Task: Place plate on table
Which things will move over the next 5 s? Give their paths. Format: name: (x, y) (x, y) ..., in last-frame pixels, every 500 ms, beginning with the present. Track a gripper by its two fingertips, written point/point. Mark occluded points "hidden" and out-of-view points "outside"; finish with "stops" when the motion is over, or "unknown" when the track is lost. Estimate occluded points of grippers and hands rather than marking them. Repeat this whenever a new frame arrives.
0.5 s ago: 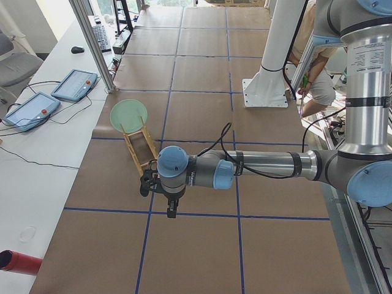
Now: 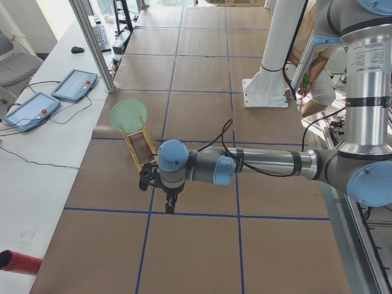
pale green plate: (129, 116) (129, 116) (129, 116) (129, 116) (129, 116) (129, 116) (129, 116) (129, 116) (127, 106) (126, 96) (127, 87)
black robot gripper: (170, 213)/(171, 209) (140, 182)/(142, 178) (114, 152)/(116, 148) (117, 137)/(120, 134) (120, 123)/(124, 119) (122, 114)/(126, 111) (123, 114)/(128, 111) (125, 112)/(130, 110) (125, 99)/(129, 97) (125, 87)/(128, 85) (126, 76)/(129, 74)

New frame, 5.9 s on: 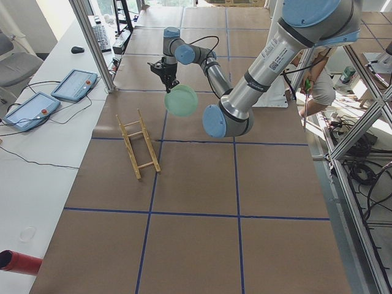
pale green plate: (181, 100) (190, 107) (199, 113) (203, 115) stops
black robot gripper: (169, 92)/(172, 89) (175, 96)/(180, 96) (182, 100)/(189, 102) (172, 113)/(179, 115) (150, 131)/(156, 134) (129, 150)/(133, 153) (139, 176)/(142, 177) (153, 204)/(155, 202) (167, 231)/(168, 226) (168, 228)/(169, 223) (169, 224)/(170, 219)

